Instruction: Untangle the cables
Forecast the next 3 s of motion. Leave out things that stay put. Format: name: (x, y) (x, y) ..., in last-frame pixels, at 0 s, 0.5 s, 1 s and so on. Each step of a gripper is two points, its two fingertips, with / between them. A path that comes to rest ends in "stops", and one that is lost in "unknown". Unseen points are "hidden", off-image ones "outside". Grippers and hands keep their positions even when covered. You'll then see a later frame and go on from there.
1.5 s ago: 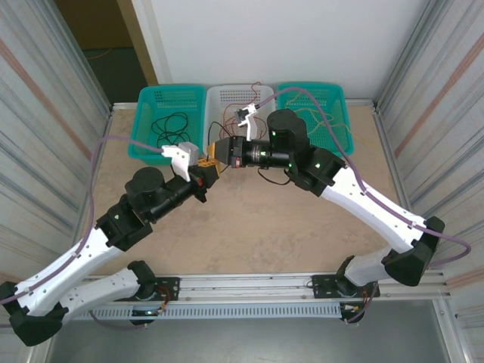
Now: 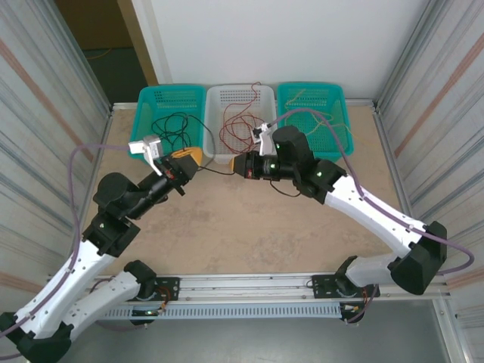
black cable: (181, 135) (175, 130) (171, 128) (173, 129) stops
robot's left gripper: (201, 150)/(201, 150) (189, 128)/(190, 128) (162, 93)/(163, 93) (168, 97)/(181, 94) (163, 117)/(187, 112) (138, 179)/(166, 174) (134, 184)/(161, 180)
robot's right gripper: (230, 164)/(231, 164) (222, 176)/(228, 178) (257, 159)/(273, 163) (271, 166)/(287, 168) (289, 155)/(311, 157) (315, 170)/(344, 176) (341, 185)/(367, 193)

